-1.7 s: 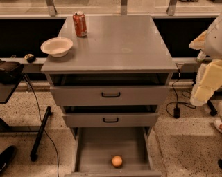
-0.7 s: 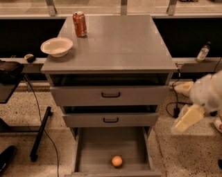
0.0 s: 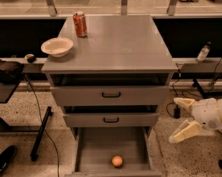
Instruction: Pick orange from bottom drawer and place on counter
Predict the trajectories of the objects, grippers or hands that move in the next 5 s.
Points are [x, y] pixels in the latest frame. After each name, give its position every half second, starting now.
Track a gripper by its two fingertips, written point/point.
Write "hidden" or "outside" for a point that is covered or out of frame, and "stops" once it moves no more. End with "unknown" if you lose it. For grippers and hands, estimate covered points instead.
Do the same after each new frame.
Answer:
robot gripper: [170, 140]/[174, 100] [161, 145]/[167, 108] [151, 150]/[160, 115] [148, 153]/[156, 119] [139, 156]/[147, 124] [140, 158]/[146, 125] [136, 159]/[143, 127] [131, 161]/[136, 129] [123, 165]/[125, 134] [119, 161]/[125, 134] [117, 160]/[125, 134]

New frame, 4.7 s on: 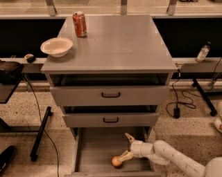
orange: [117, 161] [117, 161] [117, 161] [117, 161] [117, 161] [117, 159] [115, 155] [115, 155] [116, 155] [121, 146] [127, 137]
robot gripper: [118, 160]/[126, 134] [117, 159]/[125, 134] [115, 159]/[125, 134] [114, 159]/[124, 135] [115, 163]/[122, 138] [114, 165]/[117, 144] [112, 162]/[113, 149] [111, 162]/[113, 149] [113, 161]/[113, 149] [118, 153]/[118, 140] [124, 145]/[123, 130]

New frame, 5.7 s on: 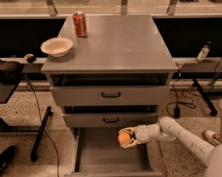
orange: [124, 138] [123, 136] [125, 132] [127, 129] [127, 125] [130, 109] [132, 90] [132, 64] [135, 53] [134, 49] [131, 44]
robot gripper: [121, 146]/[119, 132] [120, 145]/[118, 130] [122, 141]/[120, 125] [123, 138]/[121, 121] [122, 134]/[122, 117] [124, 118]/[125, 101] [126, 99]/[128, 81] [127, 74]/[128, 57] [129, 62]/[131, 45] [127, 58]/[130, 41] [123, 52]/[128, 37]

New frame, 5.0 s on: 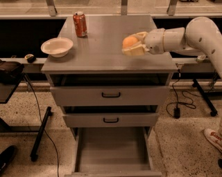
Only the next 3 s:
orange: [131, 44] [128, 44] [126, 46] stops
robot gripper: [123, 52]/[128, 37] [121, 51]/[127, 39] [118, 52]/[124, 41] [118, 55]/[128, 40] [118, 58]/[131, 39] [119, 59]/[134, 36] [122, 57]/[134, 28]

